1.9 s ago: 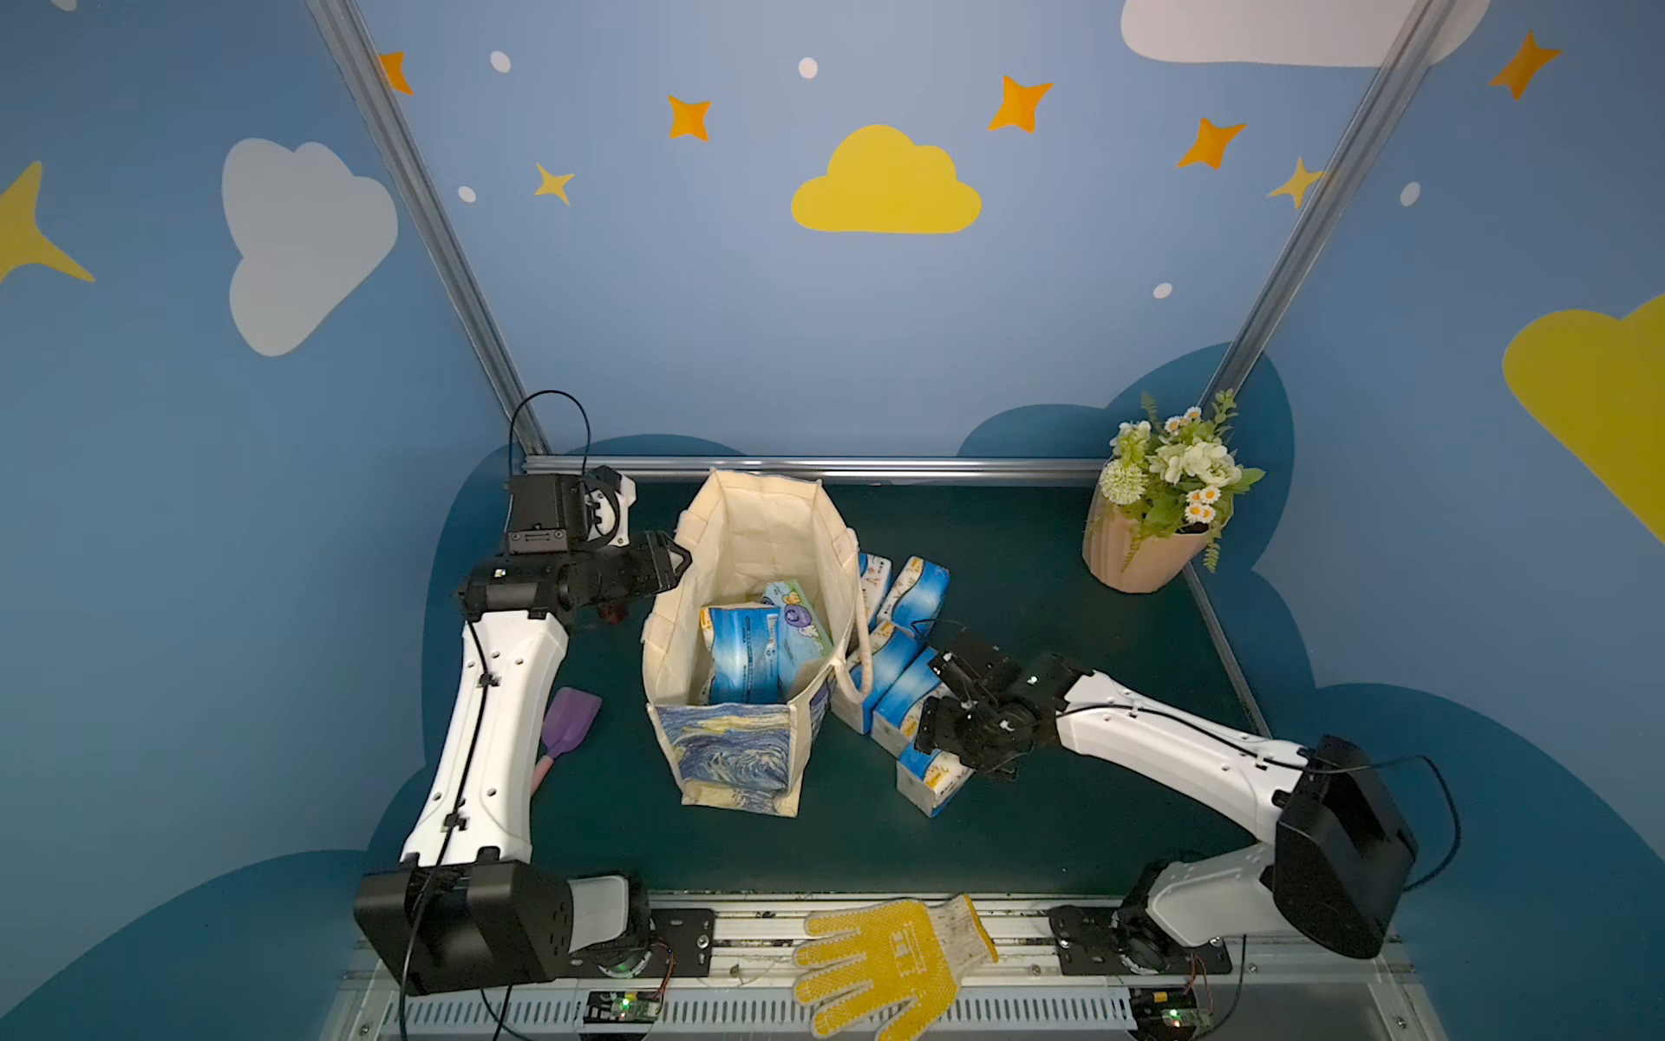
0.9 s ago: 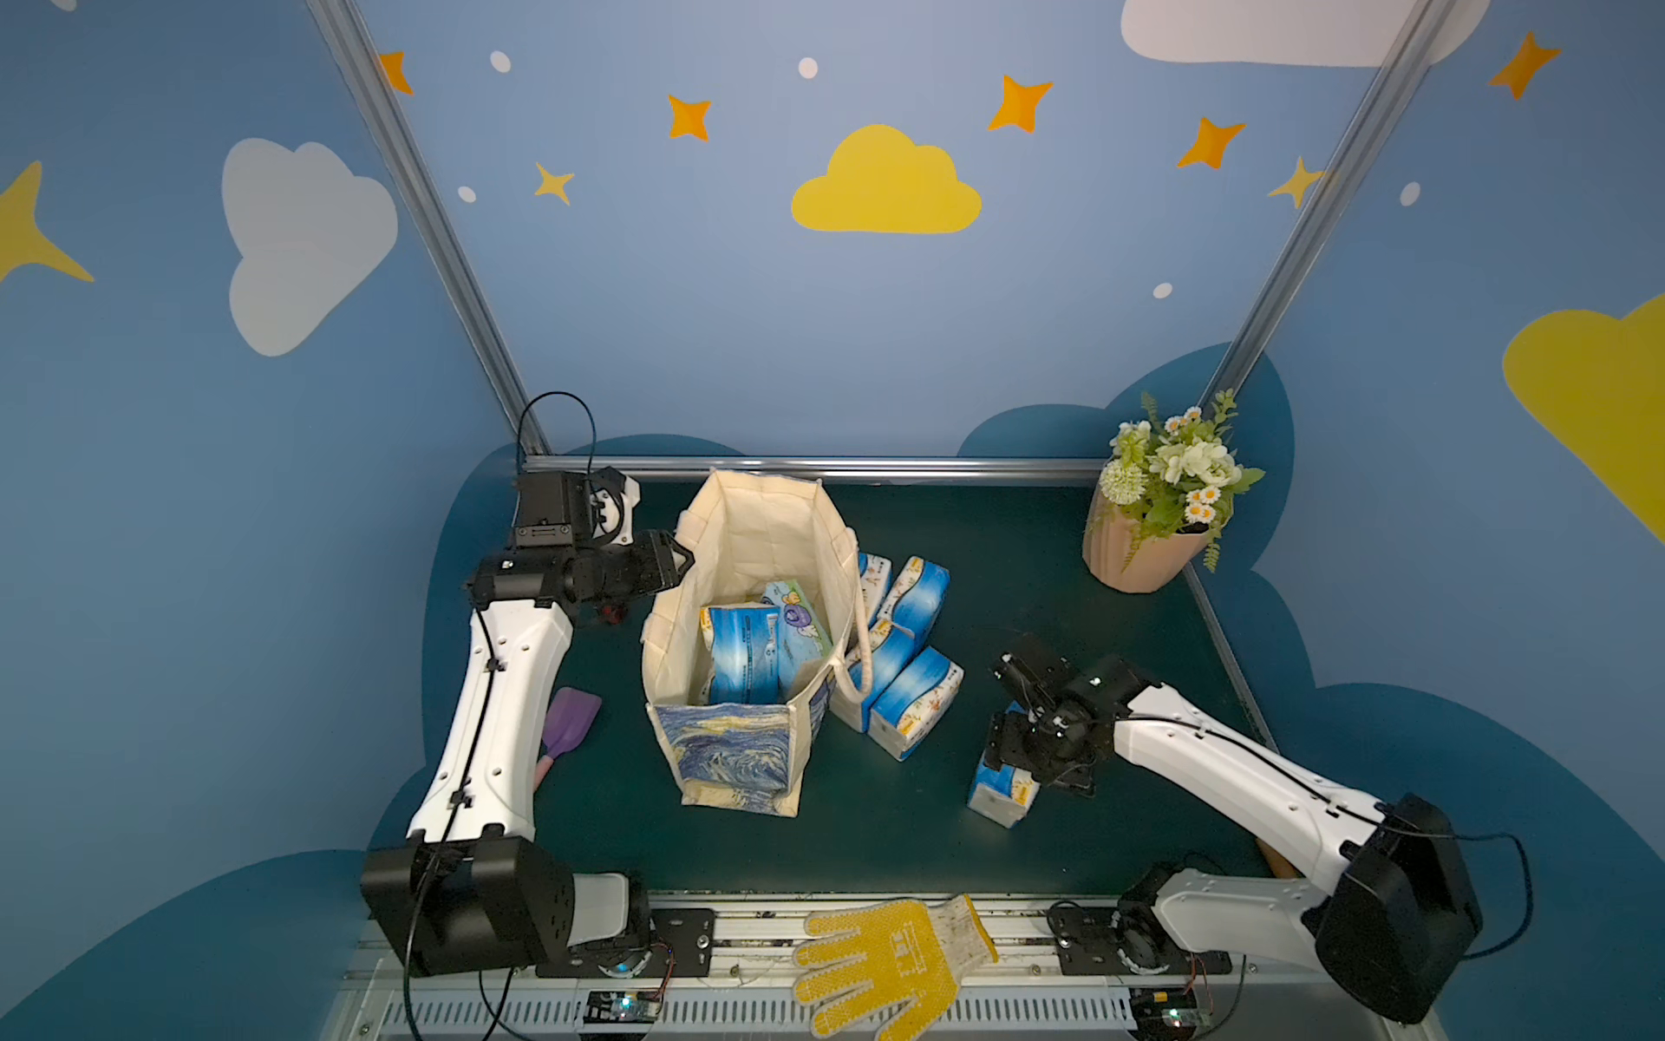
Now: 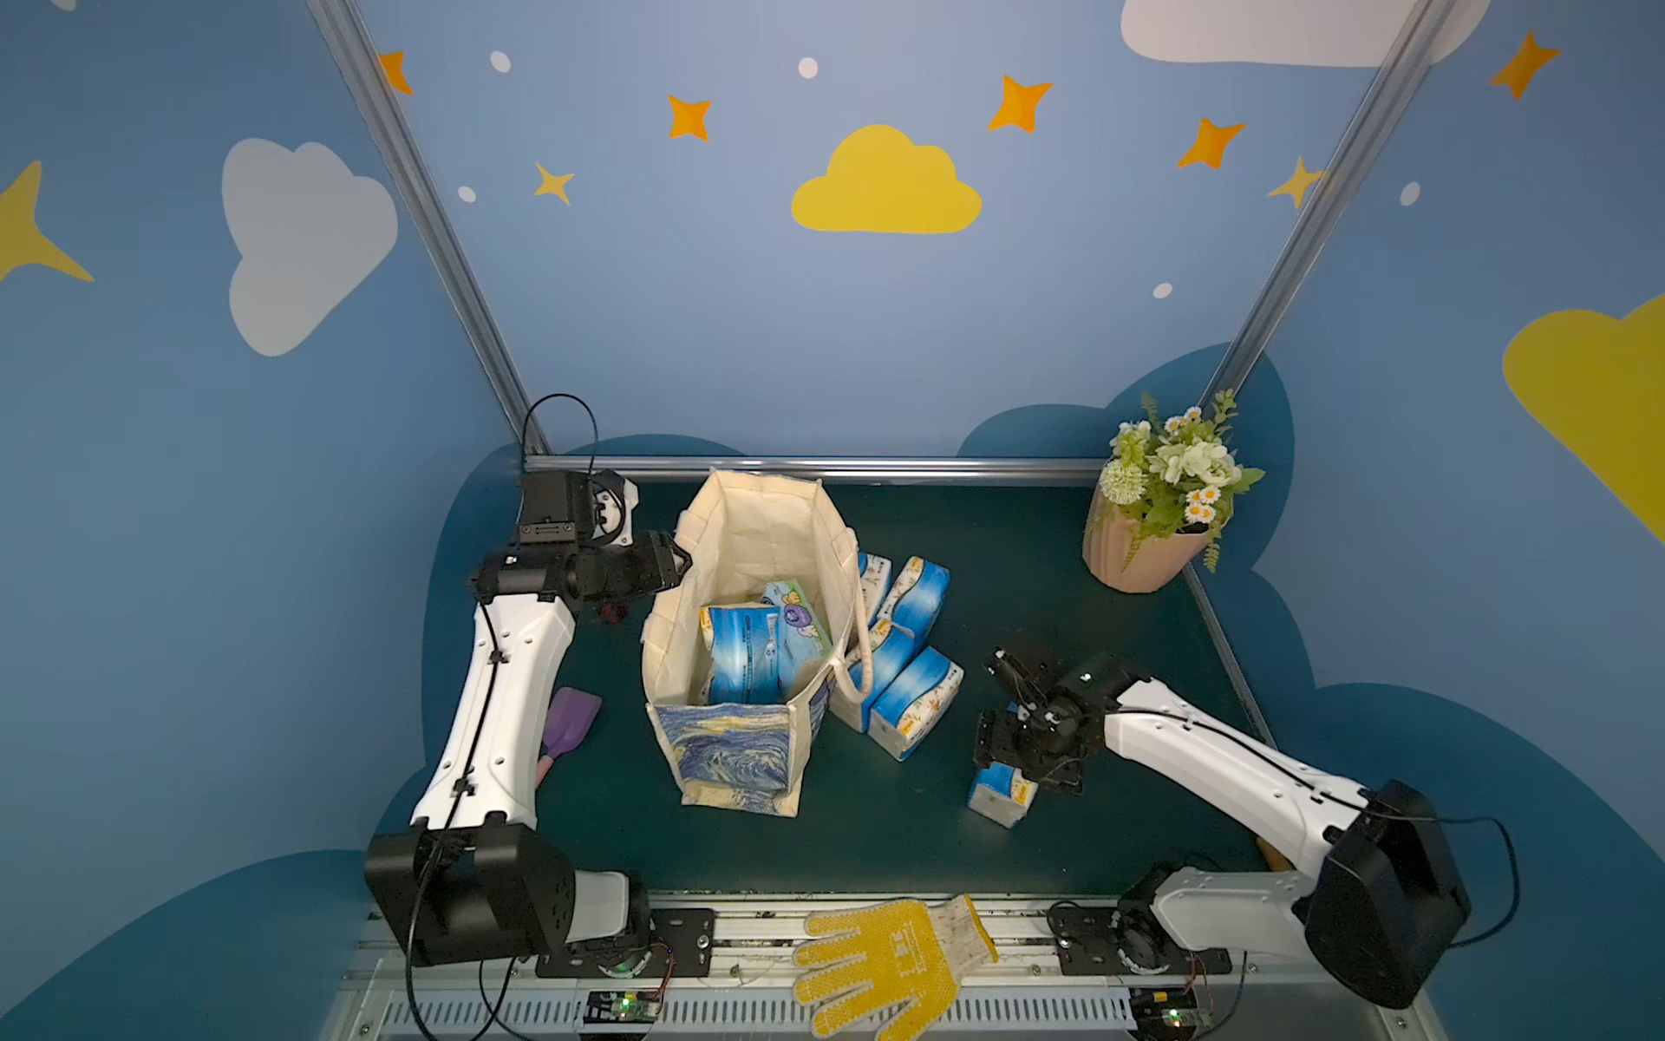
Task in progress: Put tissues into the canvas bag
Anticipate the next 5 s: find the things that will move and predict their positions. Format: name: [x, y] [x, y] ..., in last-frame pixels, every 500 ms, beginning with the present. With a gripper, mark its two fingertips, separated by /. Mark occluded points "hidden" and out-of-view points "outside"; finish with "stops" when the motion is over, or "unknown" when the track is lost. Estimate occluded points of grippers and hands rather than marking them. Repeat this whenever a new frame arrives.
blue tissue pack: [1007, 768] [1009, 776] [996, 642] [863, 524] [773, 514] [764, 554] [762, 587] stops
right gripper: [978, 755]/[1038, 778] [989, 768]/[1041, 783] [985, 656]/[1009, 640] [860, 552]/[874, 530] [776, 539]/[790, 520] [765, 565]/[782, 538] [850, 519]/[849, 495] [905, 535]/[935, 543] [898, 562]/[950, 578] [893, 579]/[945, 595] [896, 593]/[948, 607]

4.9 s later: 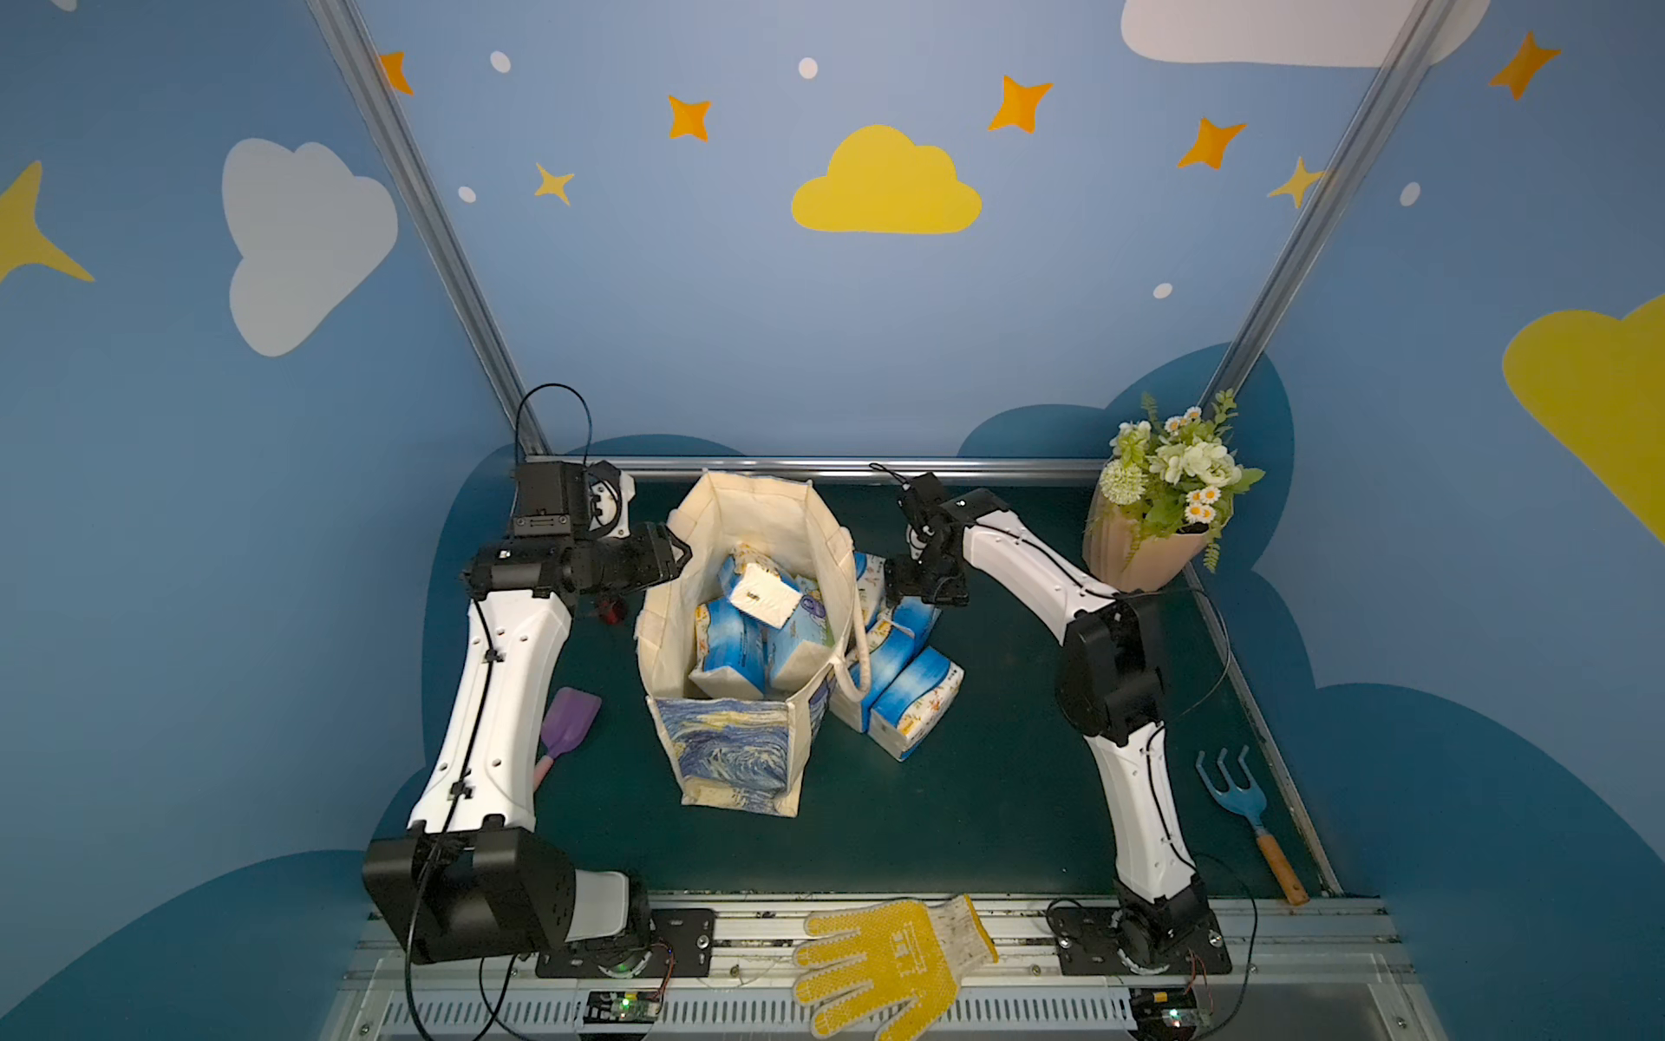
blue tissue pack: [911, 614] [939, 614] [941, 610] [943, 609] [946, 609] [910, 578] [849, 526] [813, 521] [794, 548] [784, 565] [785, 567]
right gripper: [890, 591]/[942, 606] [918, 601]/[970, 609] [915, 584]/[970, 594] [916, 585]/[971, 594] [921, 596]/[972, 605] [891, 579]/[931, 579] [836, 543]/[861, 530] [804, 536]/[823, 516] [788, 549]/[808, 527] [814, 587]/[836, 565] [903, 662]/[928, 643]

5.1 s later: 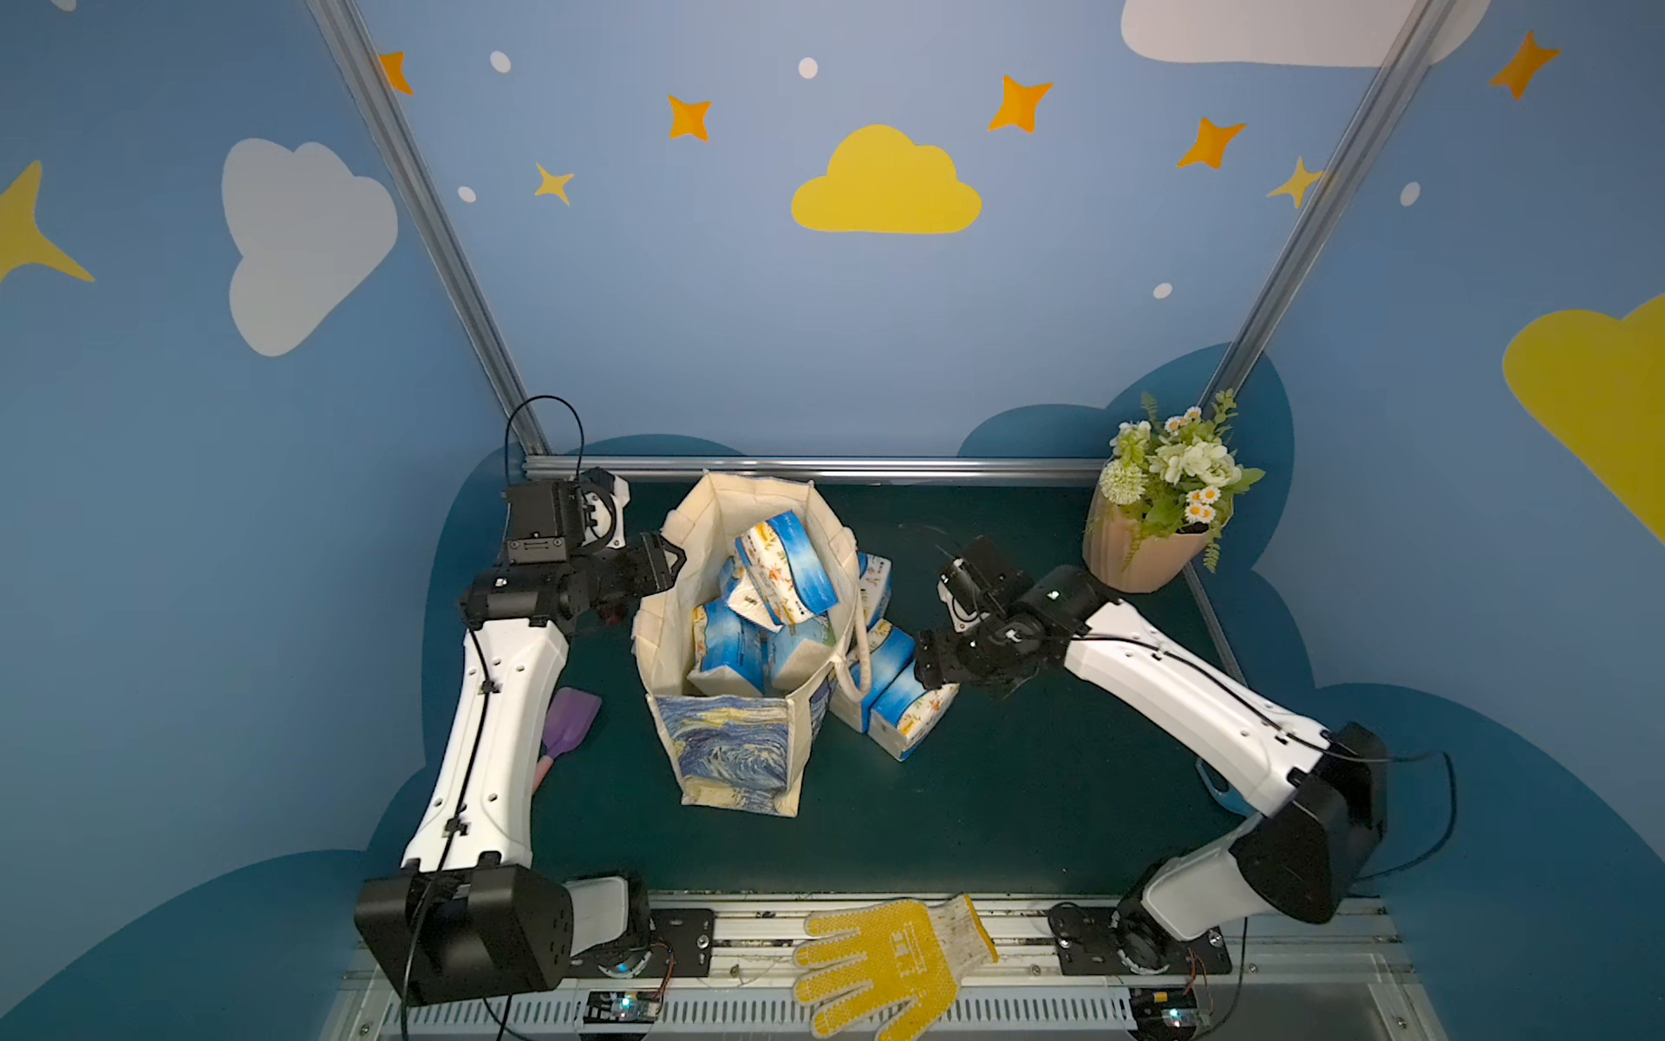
blue tissue pack: [913, 703] [913, 705] [923, 706] [939, 707] [955, 708] [973, 684] [892, 664] [811, 644] [747, 647] stops
right gripper: [921, 677]/[947, 658] [891, 693]/[940, 697] [890, 699]/[947, 712] [907, 698]/[965, 710] [924, 697]/[983, 708] [947, 677]/[999, 687] [868, 655]/[912, 655] [789, 634]/[824, 622] [722, 619]/[754, 596] [777, 568]/[801, 550] [868, 570]/[879, 551]

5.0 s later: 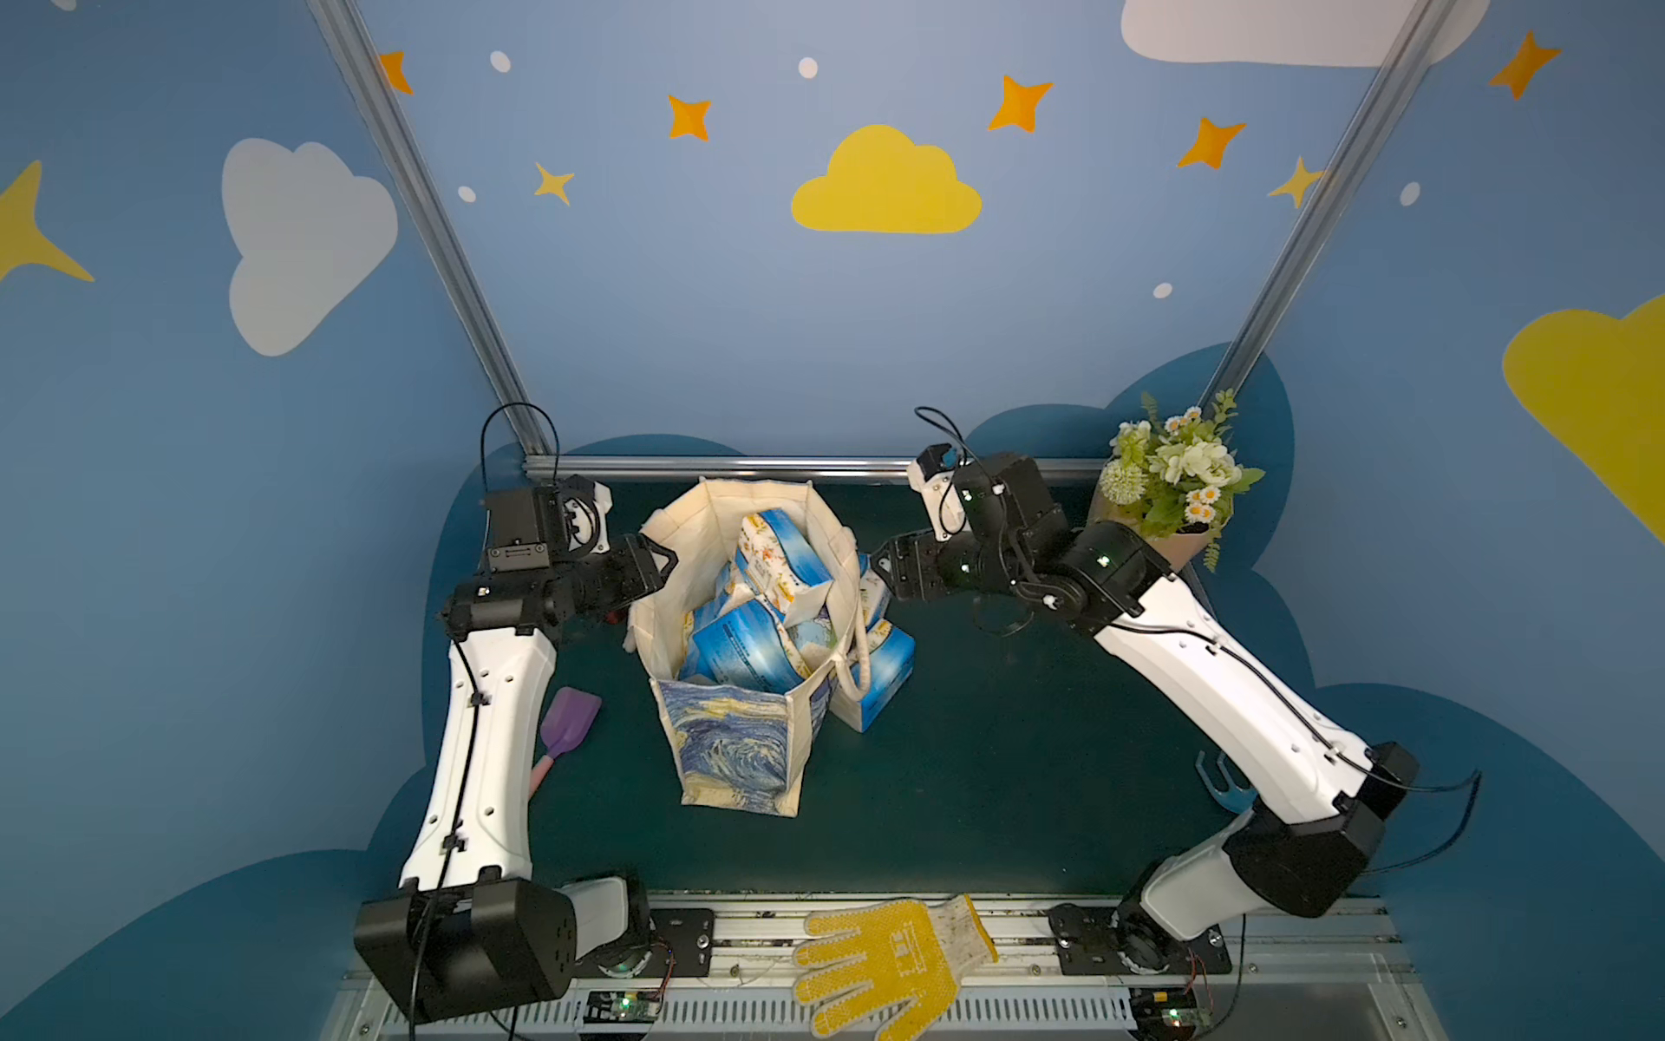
blue tissue pack: [871, 674] [871, 674] [871, 674] [871, 676] [870, 682] [898, 710] [946, 681] [952, 531] [789, 536] [752, 586] [788, 620]
right gripper: [874, 570]/[884, 552] [865, 620]/[903, 624] [869, 642]/[917, 658] [863, 638]/[916, 659] [851, 647]/[910, 670] [871, 682]/[926, 695] [922, 662]/[975, 675] [937, 528]/[952, 502] [767, 531]/[792, 514] [722, 580]/[748, 556] [777, 536]/[796, 513]

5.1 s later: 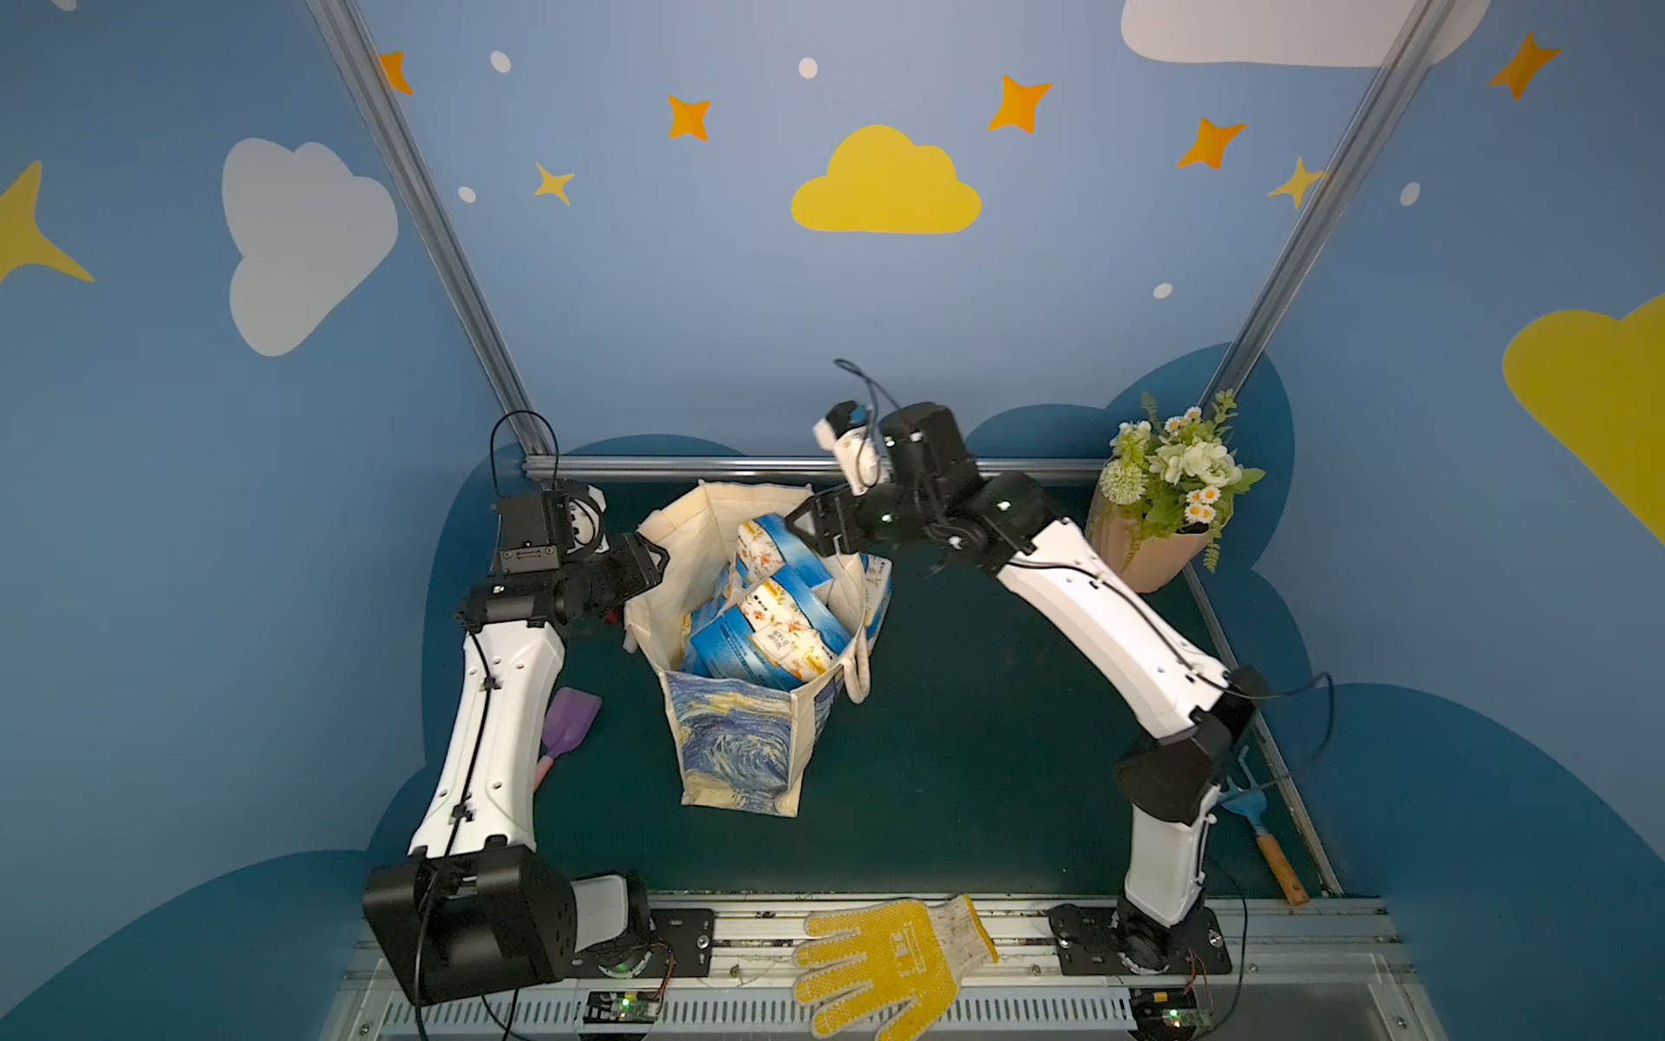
blue tissue pack: [864, 596] [864, 596] [864, 596] [864, 600] [864, 607] [872, 604] [916, 579] [851, 461] [702, 527] [695, 573] [697, 570]
right gripper: [786, 528]/[804, 505] [837, 546]/[864, 549] [856, 567]/[892, 583] [854, 580]/[890, 596] [851, 594]/[890, 607] [858, 594]/[898, 607] [895, 571]/[942, 582] [830, 471]/[858, 458] [691, 537]/[720, 517] [705, 559]/[731, 533] [734, 505]/[755, 487]

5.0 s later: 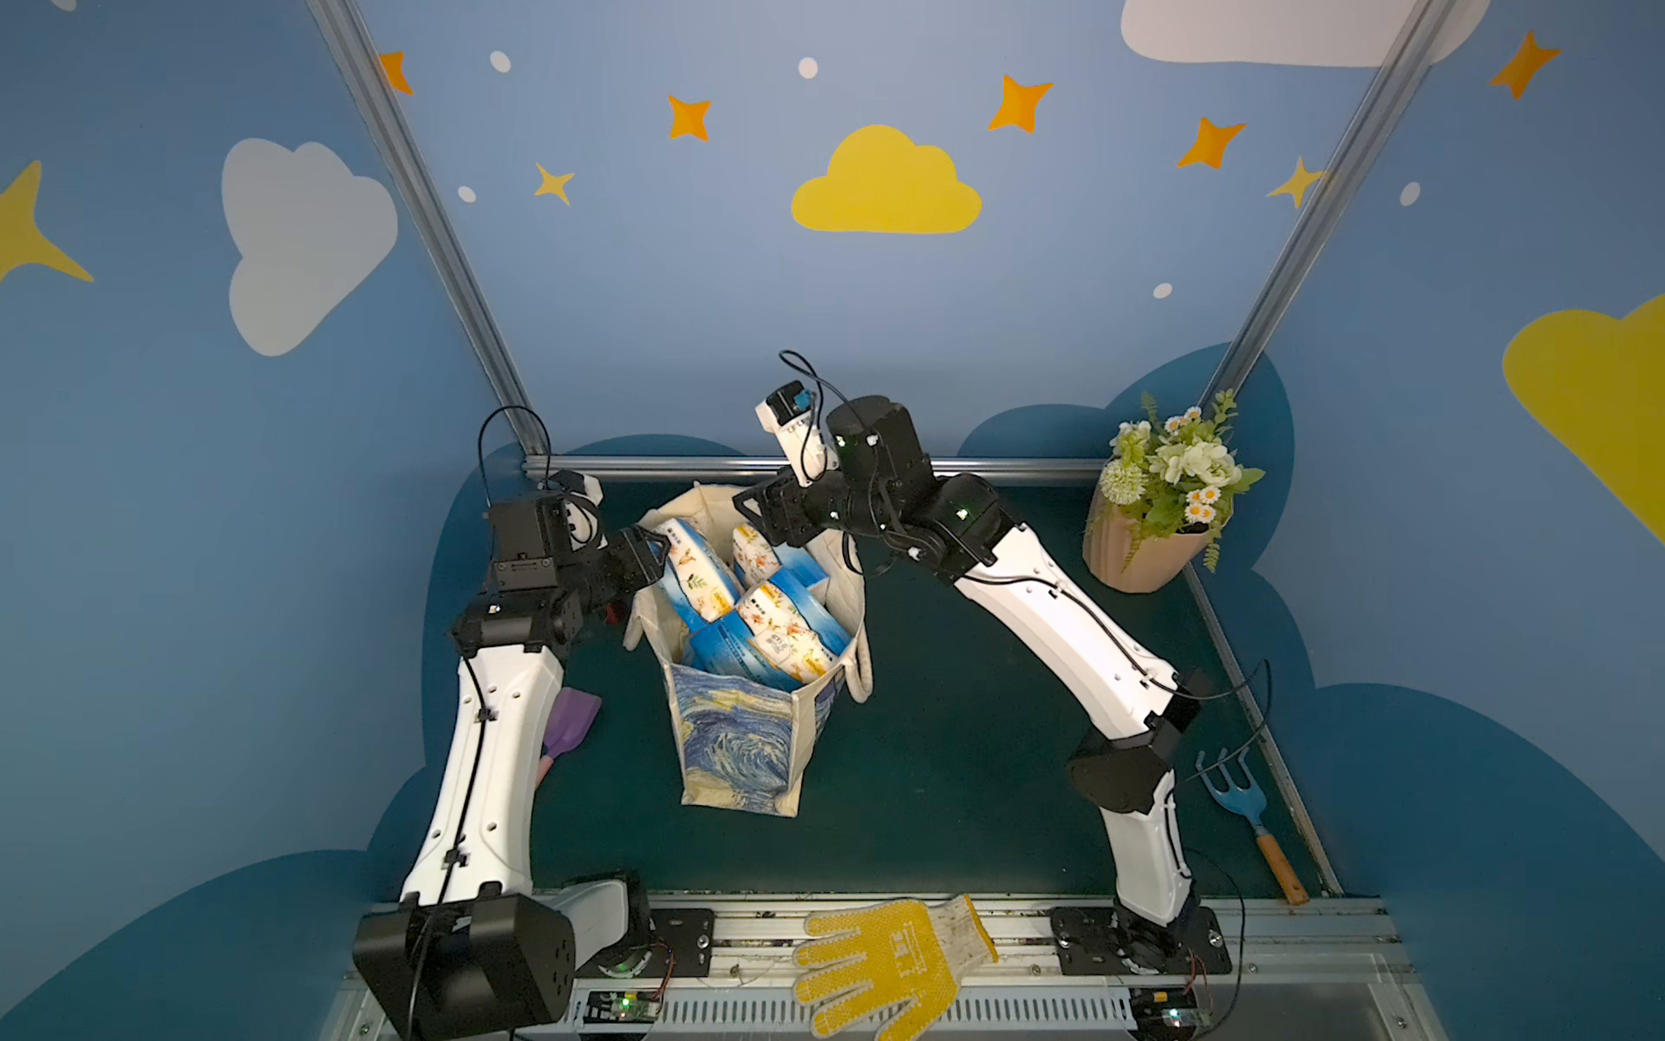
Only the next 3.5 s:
blue tissue pack: [791, 625] [788, 625] [780, 624] [741, 605] stops
left gripper: [666, 541]/[663, 552] [611, 510]/[630, 565] [628, 568]/[654, 607] [649, 621]/[670, 648] [653, 642]/[671, 665] stops
right gripper: [734, 505]/[754, 487] [905, 518]/[905, 487] [1079, 573]/[1076, 523] [1077, 629]/[1084, 586] [1063, 671]/[1068, 632] stops

